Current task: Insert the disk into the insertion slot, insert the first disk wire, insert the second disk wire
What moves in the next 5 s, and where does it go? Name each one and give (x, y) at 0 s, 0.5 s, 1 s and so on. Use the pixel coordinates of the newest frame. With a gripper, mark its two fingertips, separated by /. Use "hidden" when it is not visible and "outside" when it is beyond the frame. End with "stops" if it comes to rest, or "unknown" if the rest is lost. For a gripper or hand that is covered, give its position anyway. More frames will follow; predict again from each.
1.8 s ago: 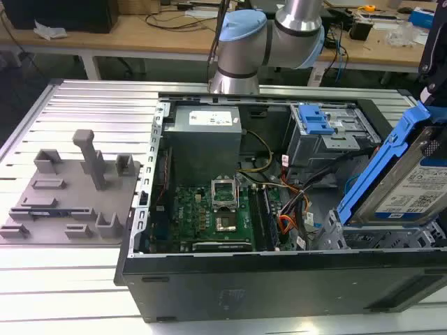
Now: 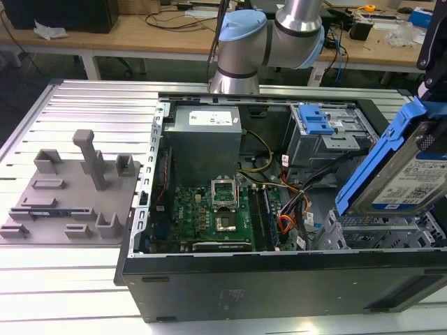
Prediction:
hard disk in blue caddy: (416, 164) (416, 162) (420, 162) (424, 162) (424, 163) (423, 160) (420, 154) (420, 152) stops
gripper: (417, 127)/(432, 148) (416, 125)/(431, 146) (419, 126)/(435, 146) (423, 126)/(439, 147) (423, 127)/(440, 147) (421, 124)/(437, 145) (417, 117)/(431, 136) (417, 112)/(431, 130) stops

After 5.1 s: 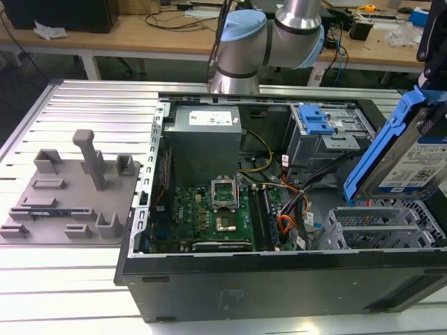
hard disk in blue caddy: (421, 149) (419, 153) (418, 156) (417, 160) (415, 164) (413, 169) (411, 173) (408, 177) (405, 181) (402, 185) (398, 192)
gripper: (418, 114)/(432, 132) (416, 118)/(430, 136) (414, 124)/(428, 142) (413, 127)/(427, 146) (412, 132)/(426, 151) (410, 136)/(423, 155) (407, 140)/(420, 159) (403, 146)/(416, 164) (401, 150)/(414, 168) (398, 155)/(410, 174) (395, 160)/(406, 179)

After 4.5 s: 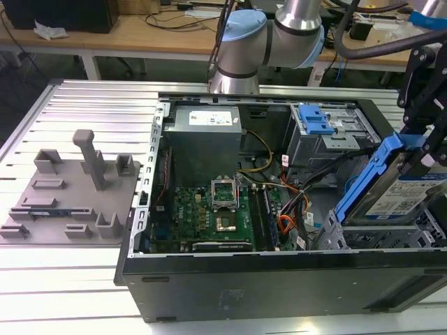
hard disk in blue caddy: (402, 185) (398, 192) (393, 198) (388, 205) (381, 214) (372, 225) (362, 236) stops
gripper: (398, 155)/(410, 174) (395, 160)/(406, 179) (390, 168)/(400, 186) (387, 172)/(397, 191) (383, 163)/(404, 199) (383, 163)/(404, 199) (383, 163)/(404, 199) (383, 163)/(404, 199) (383, 163)/(404, 199) (381, 162)/(404, 195) (389, 174)/(420, 203)

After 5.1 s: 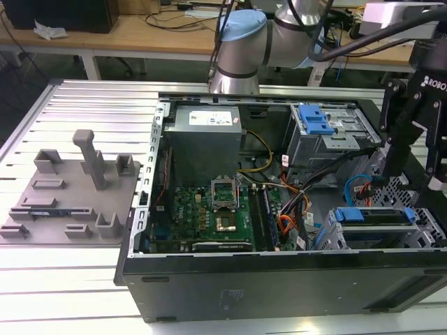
gripper: (392, 176)/(423, 204) (394, 179)/(426, 207) (387, 166)/(416, 188) (379, 150)/(405, 169) (382, 140)/(407, 156) (394, 139)/(420, 153) (387, 146)/(407, 161) (384, 151)/(404, 166) (383, 154)/(405, 169) (379, 157)/(400, 172) (379, 165)/(394, 176)

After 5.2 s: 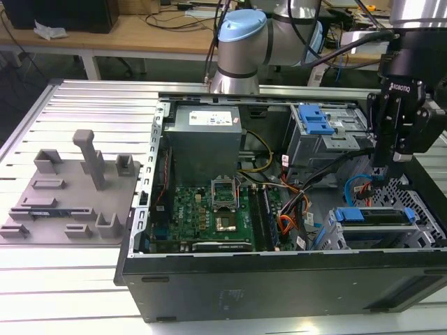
gripper: (380, 168)/(392, 177) (379, 170)/(392, 179) (378, 168)/(390, 175) (378, 172)/(391, 179) (378, 175)/(391, 182) (379, 177)/(392, 183) (379, 177)/(392, 183) (379, 175)/(391, 181) (374, 177)/(386, 183) (373, 173)/(385, 178) (372, 174)/(384, 179)

